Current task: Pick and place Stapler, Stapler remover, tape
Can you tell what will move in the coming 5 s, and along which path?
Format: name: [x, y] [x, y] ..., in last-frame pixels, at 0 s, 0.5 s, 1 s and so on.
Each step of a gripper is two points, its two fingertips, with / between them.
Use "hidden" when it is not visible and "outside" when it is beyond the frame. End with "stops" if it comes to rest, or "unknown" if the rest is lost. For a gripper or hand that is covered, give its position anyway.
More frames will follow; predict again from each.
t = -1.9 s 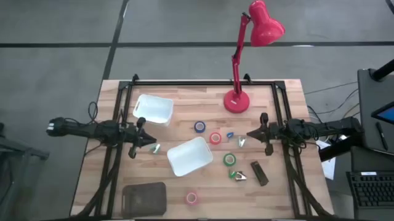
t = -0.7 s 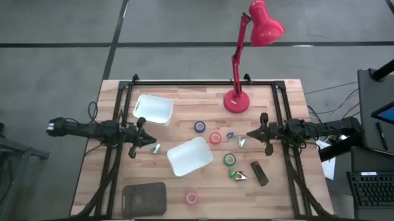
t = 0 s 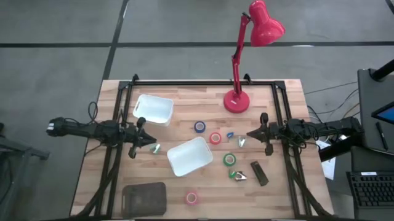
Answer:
robot's right gripper: [246, 135]/[246, 135] [248, 132]/[248, 132] [246, 132]/[246, 132] [238, 141]/[238, 140] [229, 149]/[231, 145] [230, 152]/[231, 149] [230, 156]/[231, 152] [230, 158]/[231, 154] [230, 159]/[231, 155] [230, 158]/[231, 157] [224, 155]/[224, 153]

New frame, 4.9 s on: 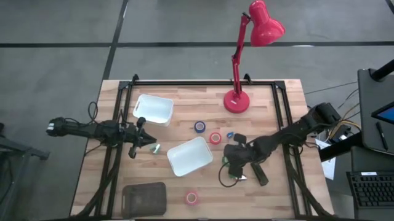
green tape roll: [228, 161] [210, 154] [198, 150] [195, 150] stops
robot's right gripper: [227, 156]/[227, 155] [210, 149]/[210, 148] [197, 146]/[197, 144] [195, 149]/[195, 147] [196, 150]/[196, 147] [196, 151]/[196, 146] [200, 149]/[200, 144] [215, 146]/[215, 142] [218, 144]/[217, 140] stops

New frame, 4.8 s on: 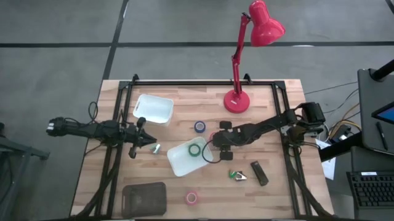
red tape roll: [215, 138] hidden hidden [209, 126] [196, 140] [194, 147] stops
robot's right gripper: [217, 144]/[217, 139] [217, 143]/[217, 141] [217, 140]/[217, 139] [208, 133]/[208, 132] [198, 147]/[198, 146] [195, 152]/[195, 151] [194, 155]/[194, 154] [194, 156]/[193, 151] [193, 176]/[192, 170] [195, 188]/[194, 182] [192, 196]/[192, 189]

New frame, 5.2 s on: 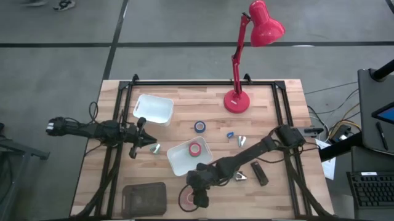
pink tape roll: [191, 198] hidden hidden hidden hidden hidden hidden hidden hidden [183, 162] [183, 162]
robot's right gripper: [192, 194]/[193, 188] [190, 197]/[191, 191] [194, 192]/[195, 186] [194, 192]/[195, 187] [193, 195]/[194, 190] [193, 193]/[194, 192] [190, 183]/[190, 182] [185, 155]/[185, 154] [184, 158]/[184, 157] [183, 160]/[184, 155] [184, 145]/[184, 139]

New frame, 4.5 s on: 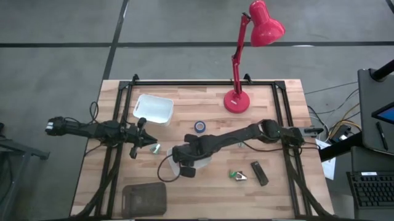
blue tape roll: [199, 126] hidden hidden [199, 126] [199, 126] [201, 126] [199, 121] [185, 150] hidden hidden hidden
robot's right gripper: [183, 160]/[184, 155] [184, 145]/[184, 139] [189, 128]/[189, 122] [196, 122]/[196, 116] [201, 125]/[201, 121] [201, 124]/[201, 123] [199, 118]/[199, 117] [185, 147]/[185, 145] [180, 155]/[180, 154] [181, 158]/[181, 154] [187, 163]/[186, 155]

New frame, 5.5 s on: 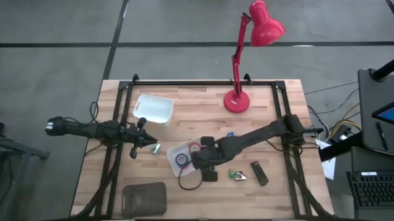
dark metal staple remover: [241, 176] hidden hidden hidden hidden [239, 176] [234, 177] [222, 169] [214, 161] [209, 158] [203, 156]
robot's left gripper: [157, 141]/[157, 143] [157, 141]/[157, 143] [157, 141]/[157, 143] [157, 141]/[157, 143] [157, 141]/[157, 143] [157, 141]/[157, 143] [157, 141]/[157, 143] [157, 141]/[157, 143] [150, 124]/[149, 125] [151, 123]/[151, 125] [171, 130]/[170, 137]
robot's right gripper: [202, 164]/[201, 158] [221, 165]/[222, 159] [240, 168]/[242, 164] [240, 172]/[242, 167] [241, 173]/[242, 169] [239, 173]/[239, 172] [233, 173]/[233, 173] [224, 165]/[224, 165] [216, 156]/[216, 156] [209, 152]/[209, 152] [205, 151]/[205, 151]

